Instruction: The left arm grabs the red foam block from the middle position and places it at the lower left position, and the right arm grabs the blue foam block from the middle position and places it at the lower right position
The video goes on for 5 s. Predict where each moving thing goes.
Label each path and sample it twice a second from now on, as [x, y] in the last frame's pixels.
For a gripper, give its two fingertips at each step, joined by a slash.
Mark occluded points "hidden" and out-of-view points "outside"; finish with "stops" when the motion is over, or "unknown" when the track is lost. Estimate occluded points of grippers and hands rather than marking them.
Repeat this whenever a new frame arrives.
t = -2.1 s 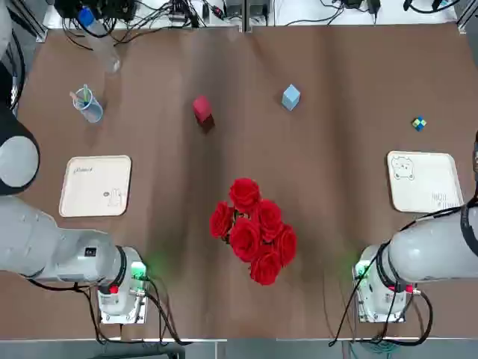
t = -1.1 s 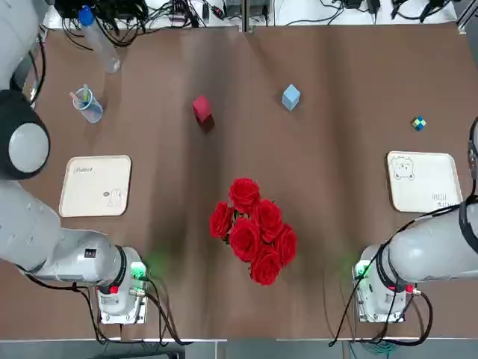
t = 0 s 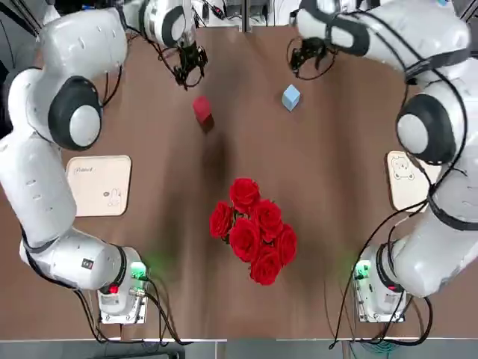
red foam block: [202, 108] [202, 108] [202, 108] [189, 102] [158, 85] [98, 117] [74, 152] [68, 174] [77, 172] [85, 169] [87, 169]
blue foam block: [291, 97] [291, 97] [291, 97] [291, 97] [291, 97] [291, 97] [291, 97] [294, 94] [309, 79] [324, 64] [370, 48]
left gripper: [186, 89]/[203, 76] [192, 107]/[208, 93] [194, 113]/[208, 100] [183, 107]/[196, 95] [151, 90]/[165, 77] [88, 117]/[108, 110] [63, 153]/[83, 147] [57, 170]/[78, 165] [60, 145]/[81, 138] [62, 119]/[84, 112] [69, 73]/[93, 68]
right gripper: [296, 76]/[317, 70] [285, 91]/[304, 81] [287, 93]/[304, 81] [286, 96]/[303, 83] [284, 99]/[300, 88] [284, 101]/[299, 90] [285, 102]/[299, 92] [288, 99]/[302, 89] [302, 80]/[318, 73] [317, 62]/[334, 56] [362, 44]/[382, 39]

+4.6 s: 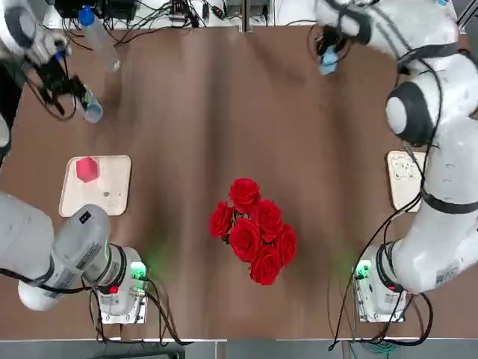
blue foam block: [327, 61] [381, 45] [415, 60] [434, 97] [454, 133] [456, 153] [445, 162] [437, 169] stops
left gripper: [63, 114]/[85, 106] [71, 63]/[95, 58] [75, 39]/[100, 36] [76, 35]/[102, 32] [77, 31]/[104, 28] [77, 29]/[105, 26] stops
right gripper: [320, 58]/[337, 52] [373, 41]/[393, 36] [407, 57]/[427, 54] [429, 95]/[445, 94] [450, 133]/[463, 135] [453, 154]/[464, 154] [444, 163]/[454, 160] [438, 162]/[447, 156] [448, 121]/[458, 115] [446, 80]/[460, 75] [425, 38]/[447, 35]

